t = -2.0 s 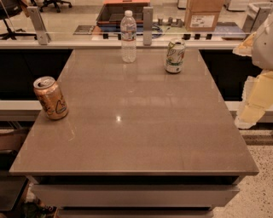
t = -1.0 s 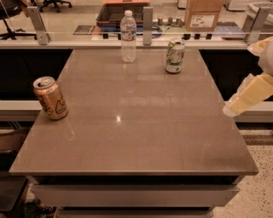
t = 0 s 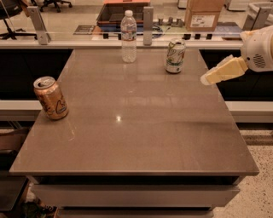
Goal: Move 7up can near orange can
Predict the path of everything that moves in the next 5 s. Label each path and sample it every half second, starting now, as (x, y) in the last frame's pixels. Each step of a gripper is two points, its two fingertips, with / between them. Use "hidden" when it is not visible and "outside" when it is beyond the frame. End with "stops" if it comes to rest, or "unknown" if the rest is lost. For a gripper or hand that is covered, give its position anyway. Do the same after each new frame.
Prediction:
robot gripper with yellow fingers: (203, 80)/(241, 35) (193, 79)/(229, 41) (187, 75)/(222, 42) (183, 70)/(218, 41) (179, 66)/(214, 40) (176, 62)/(209, 38) (170, 59)/(202, 37) (164, 60)/(191, 39) (162, 62)/(183, 44) (163, 59)/(177, 47) (163, 57)/(175, 48)

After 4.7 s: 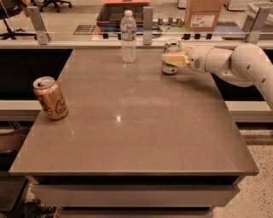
white and green 7up can: (171, 57) (170, 57) (168, 58) (164, 54) (157, 49) (145, 49) (132, 53) (117, 62) (103, 75) (94, 85) (86, 95)
robot gripper with yellow fingers: (163, 58)/(176, 48) (162, 58)/(175, 48) (160, 58)/(172, 49) (156, 55)/(168, 45) (148, 52)/(161, 40) (136, 52)/(149, 40) (122, 56)/(136, 43) (106, 66)/(121, 52) (91, 79)/(107, 65) (82, 89)/(99, 75) (74, 100)/(90, 85)

